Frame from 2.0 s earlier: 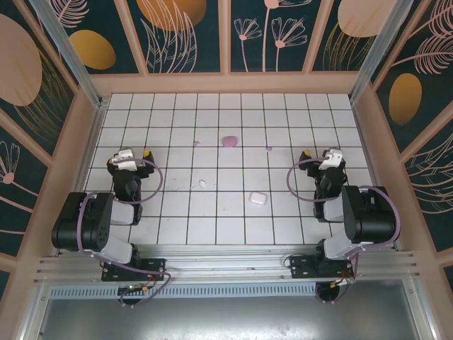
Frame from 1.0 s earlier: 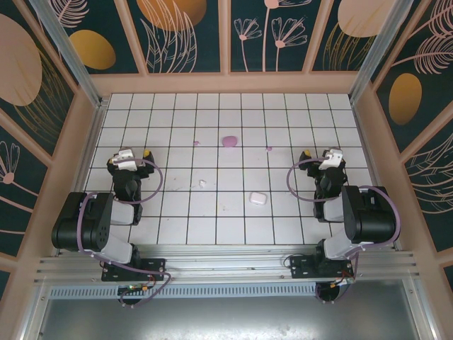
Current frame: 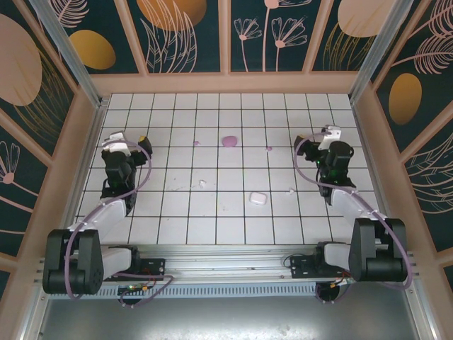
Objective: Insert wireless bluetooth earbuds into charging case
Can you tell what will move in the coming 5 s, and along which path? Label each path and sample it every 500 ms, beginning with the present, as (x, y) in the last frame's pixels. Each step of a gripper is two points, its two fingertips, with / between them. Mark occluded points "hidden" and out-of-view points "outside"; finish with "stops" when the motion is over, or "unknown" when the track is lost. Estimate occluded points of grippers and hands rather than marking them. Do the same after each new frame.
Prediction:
white charging case: (258, 198) (258, 198) hidden hidden hidden hidden hidden hidden (233, 172) (232, 171) (228, 169)
robot's left gripper: (115, 145)/(140, 137) (158, 159)/(176, 155) (187, 171)/(202, 169) (188, 170)/(204, 169) (190, 163)/(206, 161) (197, 163)/(209, 164) (215, 166)/(223, 174) (225, 167)/(231, 175) (229, 173)/(232, 178) (229, 171)/(233, 177) (230, 173)/(231, 174)
robot's right gripper: (300, 136)/(323, 136) (256, 179)/(274, 164) (255, 198)/(269, 178) (256, 207)/(268, 188) (256, 206)/(262, 194) (250, 199)/(255, 189) (237, 184)/(243, 172) (237, 181)/(242, 170) (235, 177)/(241, 165) (234, 178)/(239, 166) (231, 182)/(240, 164)

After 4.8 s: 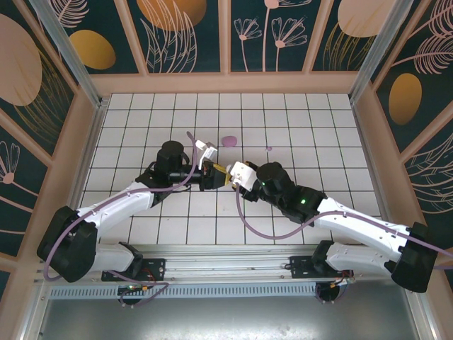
white charging case: (232, 171) (222, 165) (218, 164) (217, 164) (216, 162) (215, 160) (214, 164) (208, 162) (191, 160) (182, 161) (180, 161)
robot's left gripper: (231, 173)/(232, 176) (220, 169)/(221, 171) (214, 163)/(215, 165) (214, 166)/(215, 168) (215, 165)/(215, 166) (212, 162)/(213, 164) (210, 169)/(211, 171) (204, 166)/(205, 168) (188, 165)/(190, 166) (177, 168)/(179, 169) (177, 169)/(179, 170)
robot's right gripper: (234, 178)/(239, 167) (234, 171)/(247, 153) (218, 165)/(226, 154) (220, 158)/(227, 149) (221, 164)/(229, 153) (219, 159)/(227, 149) (220, 154)/(229, 146) (222, 152)/(232, 144) (221, 150)/(232, 148) (198, 174)/(208, 174) (199, 179)/(209, 179)

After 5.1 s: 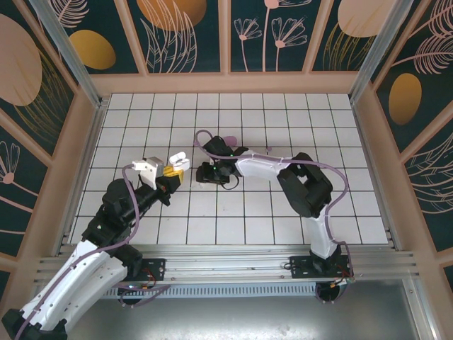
white charging case: (180, 161) (180, 162) (180, 163) (183, 164) (189, 168) (194, 169) (197, 163) (200, 158) (201, 155) (200, 152) (199, 150)
robot's left gripper: (177, 169)/(179, 170) (177, 169)/(179, 170) (177, 170)/(179, 171) (179, 171)/(181, 172) (181, 172)/(183, 173) (192, 177)/(194, 179) (196, 169)/(198, 170) (199, 163)/(201, 164) (199, 160)/(201, 161) (198, 157)/(200, 159) (198, 156)/(199, 158)
robot's right gripper: (198, 179)/(208, 179) (197, 180)/(206, 180) (198, 180)/(206, 180) (200, 181)/(206, 180) (205, 177)/(211, 177) (226, 163)/(232, 162) (228, 145)/(234, 144) (219, 136)/(225, 133) (208, 140)/(214, 137) (201, 147)/(206, 143) (197, 147)/(203, 143)

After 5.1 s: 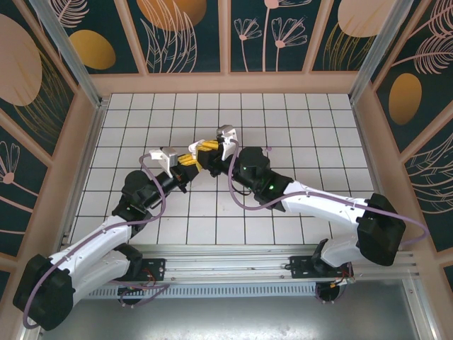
white charging case: (199, 150) (197, 150) (197, 150) (197, 150) (198, 152) (200, 154) (202, 156) (205, 157) (207, 157) (206, 157) (202, 156)
robot's right gripper: (197, 146)/(202, 143) (196, 148)/(201, 144) (194, 149)/(199, 146) (194, 151)/(198, 147) (192, 154)/(200, 147) (193, 141)/(202, 135) (243, 133)/(254, 134) (285, 182)/(295, 187) (285, 187)/(295, 192) (276, 182)/(286, 185) (246, 171)/(256, 170)

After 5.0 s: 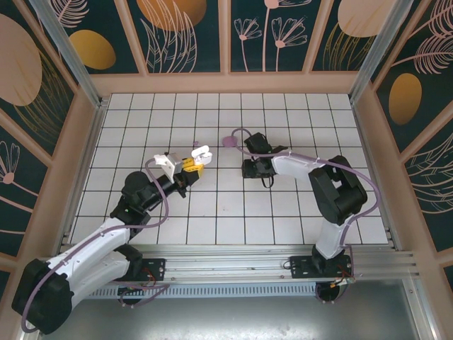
robot's right gripper: (246, 171)/(257, 170) (250, 165)/(261, 164) (253, 168)/(263, 170) (240, 173)/(249, 174) (251, 166)/(259, 168) (251, 174)/(257, 177) (247, 171)/(253, 174) (246, 166)/(253, 169) stops

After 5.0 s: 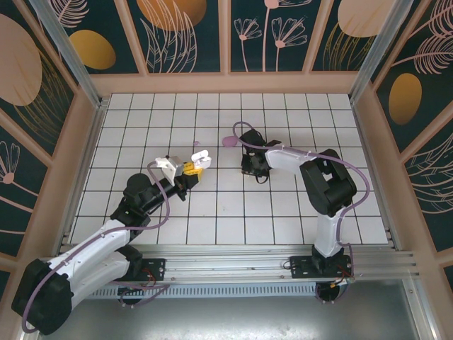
white charging case: (201, 160) (201, 160) (203, 158) (206, 153) (211, 158) (214, 160) (216, 161) (216, 161) (218, 163) stops
white earbud: (198, 161) (198, 161) (200, 159) (203, 155) (207, 159) (210, 161) (211, 162) (212, 162) (213, 163) stops
white earbud: hidden hidden hidden hidden (216, 147) (217, 150) (218, 154) (219, 157) (220, 159) stops
robot's left gripper: (198, 166)/(200, 167) (198, 166)/(200, 168) (200, 164)/(202, 165) (203, 158)/(204, 160) (209, 162)/(210, 164) (211, 163)/(211, 166) (212, 165)/(213, 168) (213, 164)/(213, 167) (214, 166)/(215, 168) stops
robot's right gripper: (246, 170)/(252, 170) (249, 159)/(253, 160) (240, 135)/(245, 135) (220, 132)/(224, 130) (215, 144)/(217, 140) (219, 148)/(220, 145) (220, 154)/(220, 151) (222, 158)/(222, 155) (222, 158)/(222, 155) (225, 159)/(225, 156) (226, 162)/(226, 159)

